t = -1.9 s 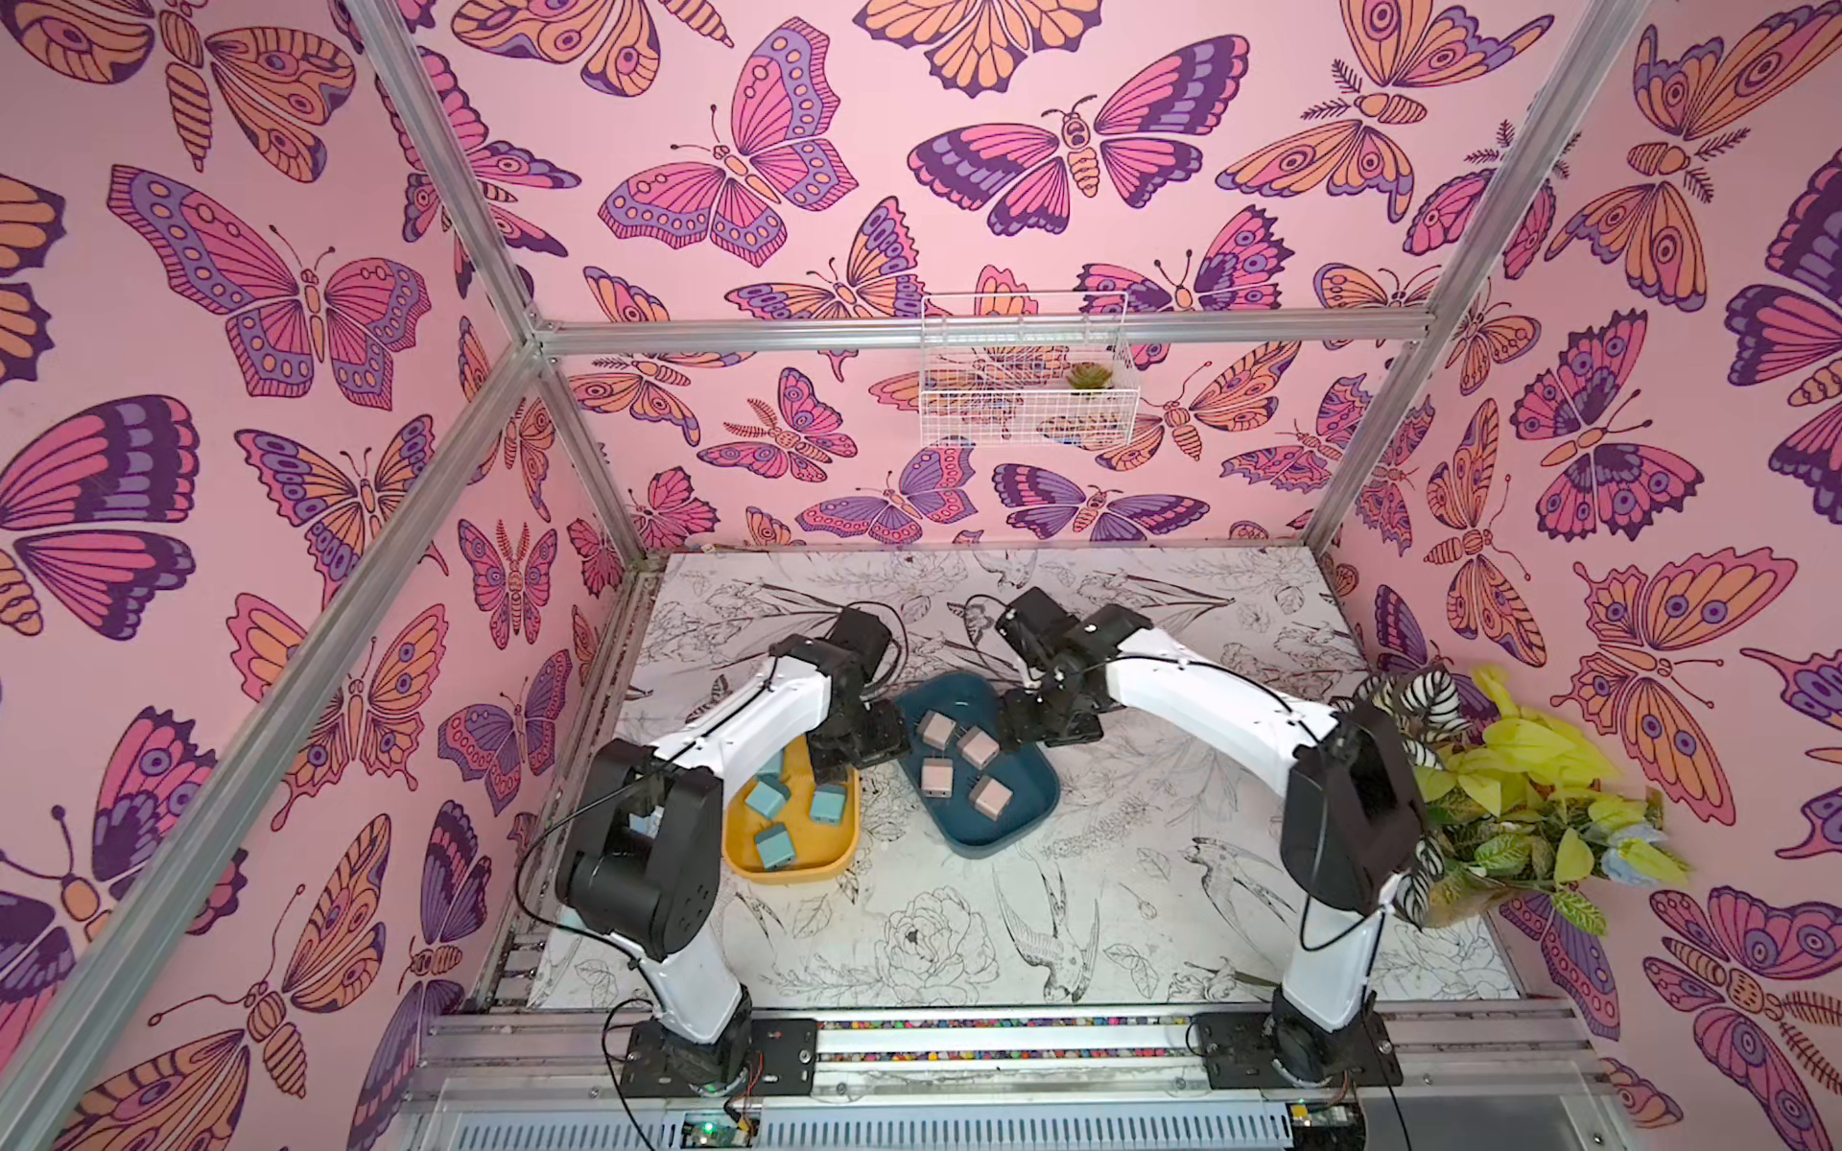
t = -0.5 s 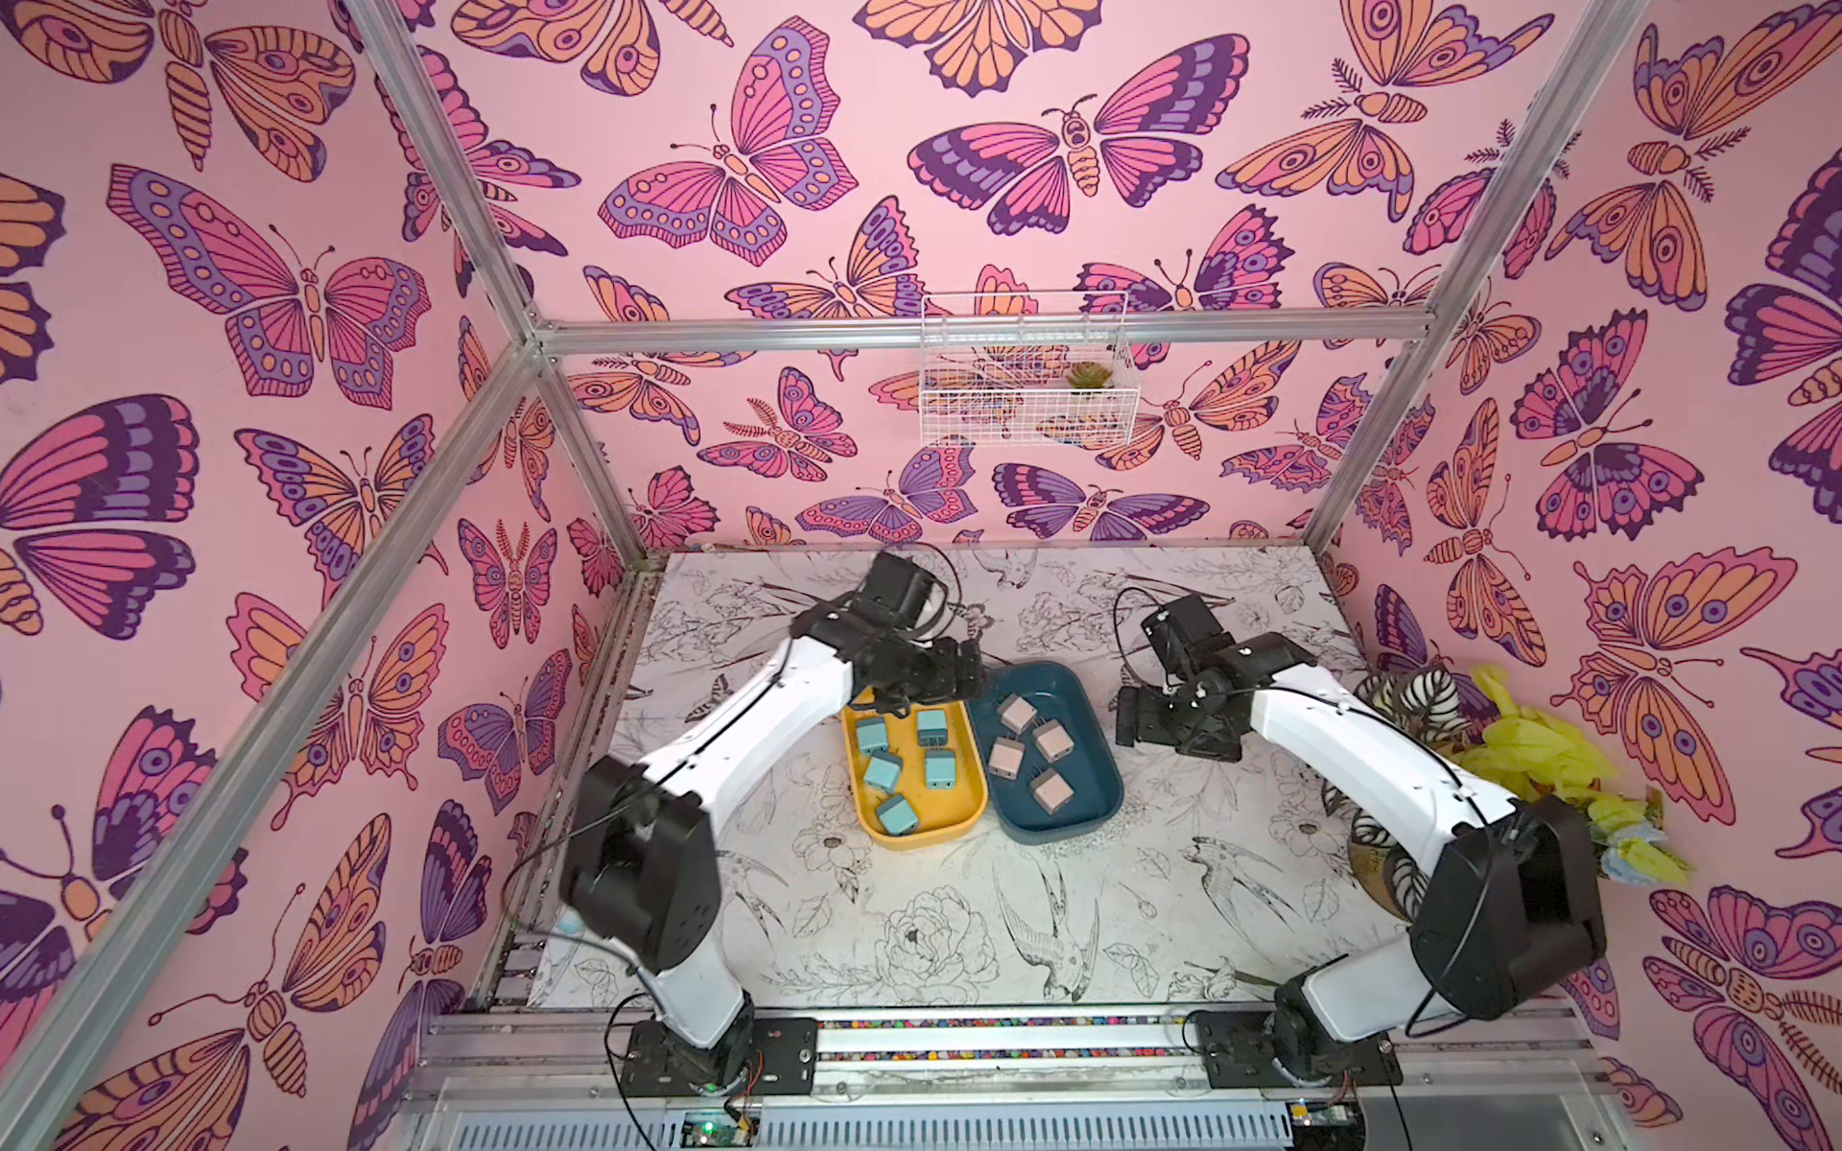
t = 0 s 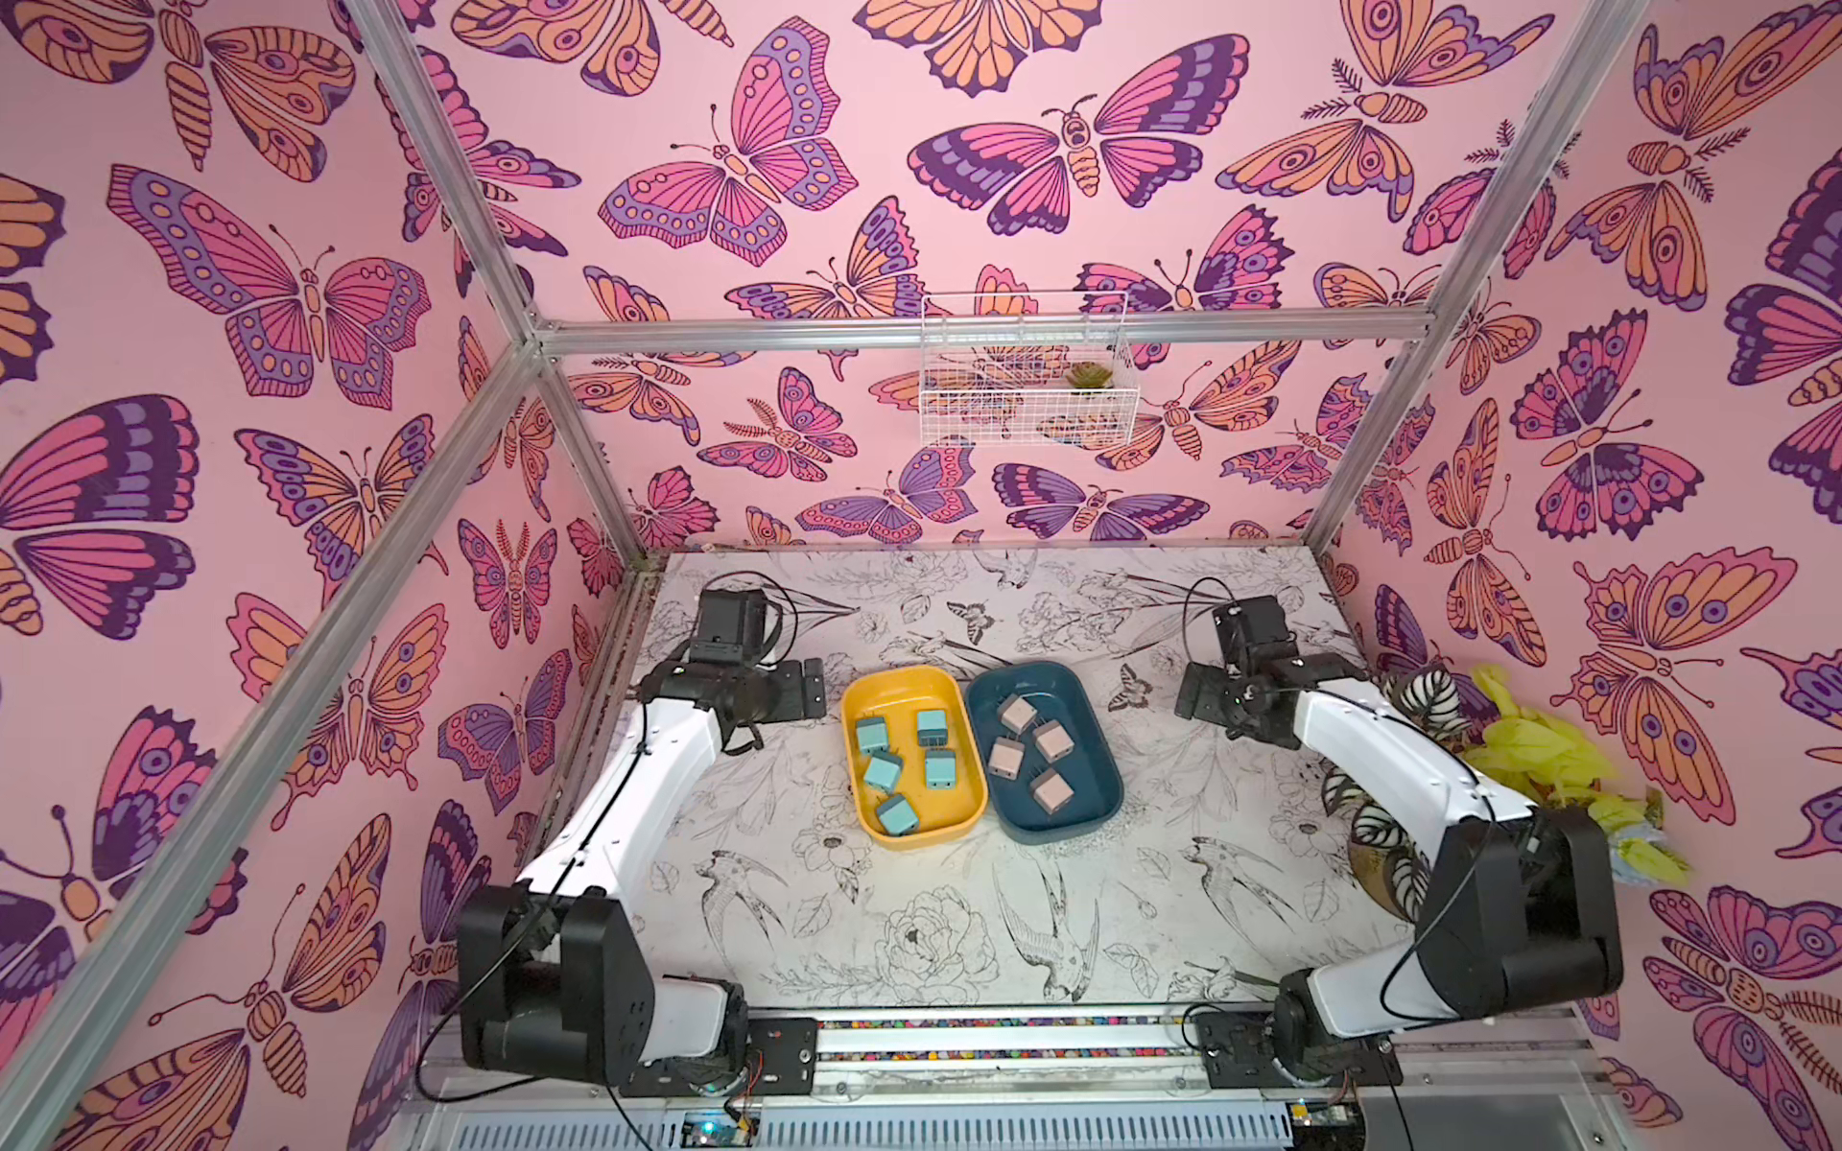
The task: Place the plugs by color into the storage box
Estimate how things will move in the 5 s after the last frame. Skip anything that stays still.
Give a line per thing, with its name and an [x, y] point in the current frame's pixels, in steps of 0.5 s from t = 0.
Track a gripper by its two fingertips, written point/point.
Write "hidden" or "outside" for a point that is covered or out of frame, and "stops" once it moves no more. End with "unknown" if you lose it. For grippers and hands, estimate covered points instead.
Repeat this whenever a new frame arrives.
robot's left gripper: [747, 696]/[819, 688] [686, 739]/[756, 729] [698, 717]/[769, 709] [700, 712]/[771, 705] [721, 708]/[790, 706] stops

